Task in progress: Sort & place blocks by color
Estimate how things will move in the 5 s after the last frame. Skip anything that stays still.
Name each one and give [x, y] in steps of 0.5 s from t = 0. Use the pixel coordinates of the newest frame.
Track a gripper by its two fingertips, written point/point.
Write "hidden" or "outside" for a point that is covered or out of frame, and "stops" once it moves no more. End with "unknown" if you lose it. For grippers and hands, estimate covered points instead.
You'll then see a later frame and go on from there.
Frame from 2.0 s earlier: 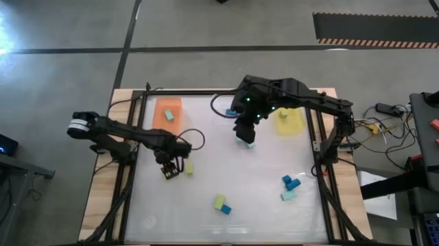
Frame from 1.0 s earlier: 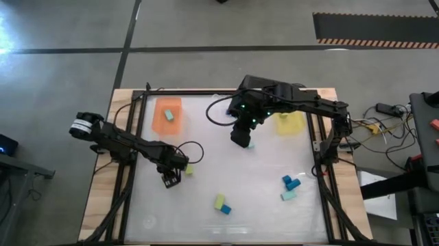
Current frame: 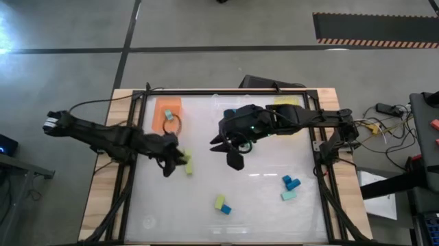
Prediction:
lime green block: [187, 156] [189, 145] [193, 139] [197, 139] [202, 139] [219, 131] [255, 112] [279, 105] [290, 110] [292, 112] [292, 113]
robot's left gripper: [186, 158]/[187, 162] [194, 139]/[193, 145] [202, 141]/[201, 147] [203, 141]/[202, 147] [203, 139]/[202, 149] [201, 139]/[201, 149] [201, 136]/[202, 145] stops
robot's right gripper: [212, 150]/[211, 144] [197, 147]/[197, 139] [195, 143]/[197, 129] [196, 140]/[197, 133] [197, 140]/[197, 134] [216, 133]/[218, 127] [253, 109]/[258, 105] [273, 99]/[277, 97] [287, 108]/[292, 107] stops

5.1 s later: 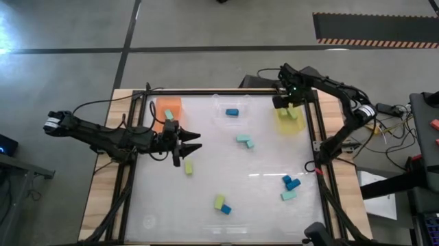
small blue block: [287, 180] [287, 180] [287, 180] [287, 180] [287, 180] [287, 180] [279, 174] [272, 168] [262, 158] [245, 134] [227, 109]
robot's right gripper: [285, 107]/[292, 106] [274, 110]/[280, 110] [266, 141]/[271, 139] [274, 167]/[282, 164] [284, 181]/[293, 177] [283, 184]/[291, 178] [280, 185]/[286, 181] [278, 182]/[283, 179] [254, 157]/[258, 155] [229, 120]/[233, 117] [220, 106]/[224, 104]

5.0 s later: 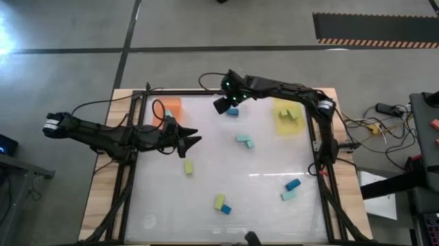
lime green block: [189, 167] [189, 167] [189, 167] [189, 167] [189, 167] [189, 167] [189, 167] [189, 167] [189, 167] [189, 167] [197, 158]
robot's left gripper: [198, 131]/[201, 137] [198, 130]/[201, 136] [197, 130]/[201, 135] [197, 131]/[201, 136] [187, 148]/[193, 151] [184, 165]/[191, 166] [184, 167]/[192, 169] [183, 165]/[192, 167] [185, 165]/[192, 167] [186, 165]/[191, 166] [199, 155]/[201, 158]
robot's right gripper: [220, 106]/[224, 104] [220, 108]/[224, 106] [220, 109]/[225, 106] [220, 106]/[225, 104] [223, 105]/[227, 102] [228, 103]/[231, 99] [227, 109]/[231, 105] [229, 112]/[233, 108] [229, 112]/[233, 108] [229, 118]/[233, 113] [228, 135]/[230, 129]

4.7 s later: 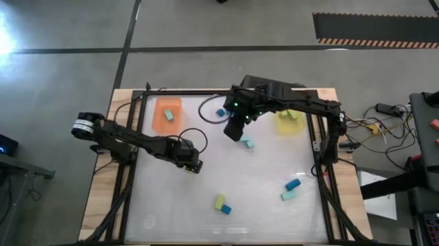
lime green block: [189, 167] [201, 151] [195, 130] [202, 132] [204, 131] [207, 131] [218, 135] [232, 134] [256, 120] [282, 109] [286, 105]
robot's left gripper: [189, 164]/[193, 165] [203, 146]/[204, 150] [196, 124]/[196, 129] [204, 126]/[202, 132] [206, 125]/[204, 131] [206, 125]/[205, 132] [206, 123]/[204, 134] [198, 116]/[196, 127] [198, 114]/[197, 126] stops
robot's right gripper: [229, 126]/[232, 120] [223, 138]/[223, 132] [210, 138]/[210, 129] [207, 139]/[207, 127] [206, 141]/[206, 130] [205, 138]/[205, 132] [206, 139]/[206, 133] [233, 140]/[235, 135] [256, 126]/[259, 123] [273, 111]/[278, 109] [282, 106]/[287, 105]

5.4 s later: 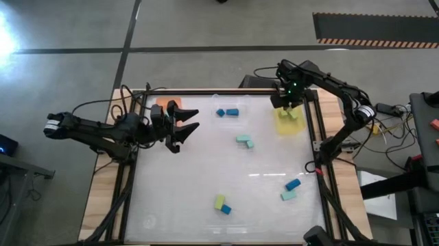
lime green block: [288, 108] [289, 117] [289, 122] stops
robot's right gripper: [284, 109]/[289, 108] [286, 116]/[291, 116] [287, 123]/[293, 122] [282, 115]/[290, 114] [264, 111]/[272, 109] [248, 130]/[256, 127] [247, 142]/[254, 138] [247, 144]/[254, 141] [247, 144]/[255, 141] [250, 145]/[256, 141] [244, 144]/[248, 141]

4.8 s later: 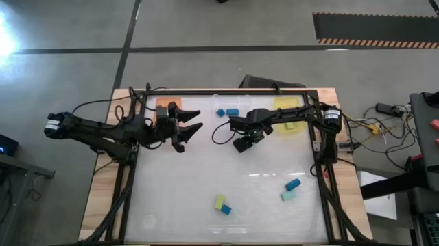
small teal block: [252, 141] hidden [217, 127] [212, 129] [205, 129] [198, 128] hidden hidden [169, 116] stops
robot's left gripper: [200, 112]/[202, 123] [203, 120]/[206, 130] [208, 123]/[211, 137] [214, 124]/[217, 137] [214, 127]/[216, 134] [210, 127]/[212, 133] [175, 126]/[179, 128] [164, 120]/[168, 123] [163, 120]/[164, 125] [162, 117]/[163, 122] [162, 116]/[163, 123]
robot's right gripper: [248, 145]/[252, 142] [231, 137]/[234, 135] [216, 126]/[216, 125] [212, 128]/[212, 129] [212, 129]/[212, 129] [220, 125]/[220, 126] [230, 124]/[231, 122] [231, 124]/[232, 122] [231, 127]/[231, 125] stops

